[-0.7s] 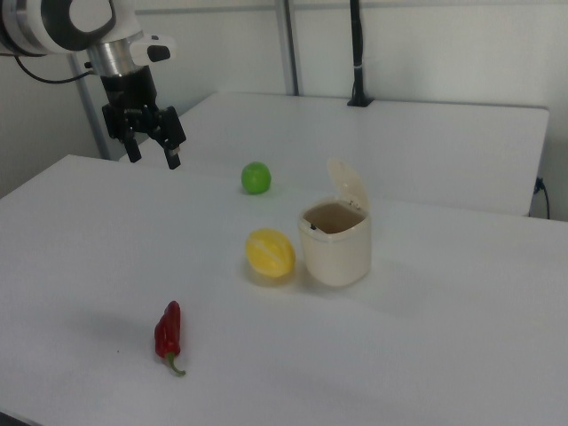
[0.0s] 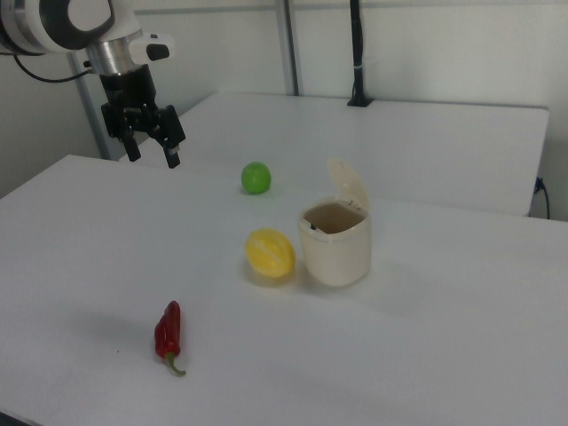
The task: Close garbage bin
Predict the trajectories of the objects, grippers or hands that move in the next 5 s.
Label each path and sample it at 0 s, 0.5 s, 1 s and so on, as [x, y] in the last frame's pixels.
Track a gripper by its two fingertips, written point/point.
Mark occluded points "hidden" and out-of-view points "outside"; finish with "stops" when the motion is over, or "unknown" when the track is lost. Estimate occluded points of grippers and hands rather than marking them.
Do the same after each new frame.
black robot gripper: [135, 159]/[174, 166] [138, 162]/[172, 168] [148, 163]/[176, 168] [173, 162]/[191, 165] [197, 162]/[207, 162] [240, 157]/[245, 155] [301, 149]/[304, 146] [326, 154]/[330, 150] [351, 159]/[355, 154] [354, 166]/[357, 161] [351, 175]/[355, 170]

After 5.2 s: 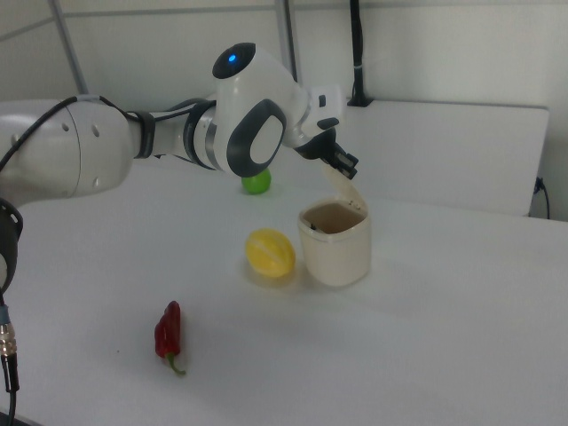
cream garbage bin lid: [345, 186] [340, 197] [336, 207] [333, 212] stops
black robot gripper: [351, 178]/[354, 173] [337, 194]/[341, 189] [323, 210]/[328, 206] [317, 219]/[322, 215] [316, 222]/[321, 218] [315, 223]/[320, 220] [311, 218]/[317, 215] [306, 209]/[311, 206] [300, 200]/[306, 197] [231, 189]/[236, 186] [157, 177]/[163, 175]

